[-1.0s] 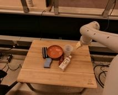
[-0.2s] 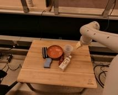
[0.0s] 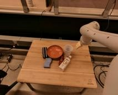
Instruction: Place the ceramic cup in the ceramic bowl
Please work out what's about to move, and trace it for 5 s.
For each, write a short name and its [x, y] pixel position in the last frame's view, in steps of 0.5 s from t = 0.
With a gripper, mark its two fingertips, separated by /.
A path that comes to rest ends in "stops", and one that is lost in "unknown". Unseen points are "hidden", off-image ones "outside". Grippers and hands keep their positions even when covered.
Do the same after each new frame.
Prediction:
translucent plastic cup: [68, 50] [68, 50] [68, 50] [68, 50] [68, 50] [68, 50] [68, 50] [68, 50] [69, 48] [68, 41] [60, 40]
robot's right gripper: [77, 49]/[89, 46] [77, 49]/[89, 46] [77, 49]/[89, 45] [70, 44]/[81, 41] [68, 44]/[79, 41] [68, 46]/[78, 43] [68, 49]/[78, 47] [69, 50]/[74, 50] [72, 47]/[73, 47] [72, 40]/[72, 40] [64, 39]/[64, 39]

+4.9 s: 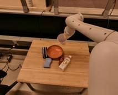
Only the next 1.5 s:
translucent plastic cup: [62, 39] [54, 45] [52, 47] [54, 46]
robot's right gripper: [66, 38]/[66, 38] [56, 44]/[57, 43] [53, 46]/[54, 46] [58, 46]/[58, 45]

